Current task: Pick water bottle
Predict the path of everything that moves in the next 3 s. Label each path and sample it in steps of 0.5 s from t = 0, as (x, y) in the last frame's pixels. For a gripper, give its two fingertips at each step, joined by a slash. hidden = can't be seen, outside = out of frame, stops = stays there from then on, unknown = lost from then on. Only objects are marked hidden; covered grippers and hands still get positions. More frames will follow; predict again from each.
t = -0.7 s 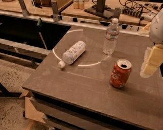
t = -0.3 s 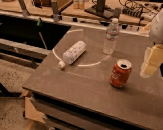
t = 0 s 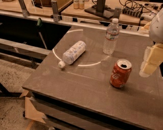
robot gripper: (143, 75)/(139, 31) (143, 61)/(146, 22) (136, 46)/(143, 15) (125, 42)/(135, 17) (118, 41)/(126, 21) (113, 42)/(120, 26) (110, 41)/(116, 30)

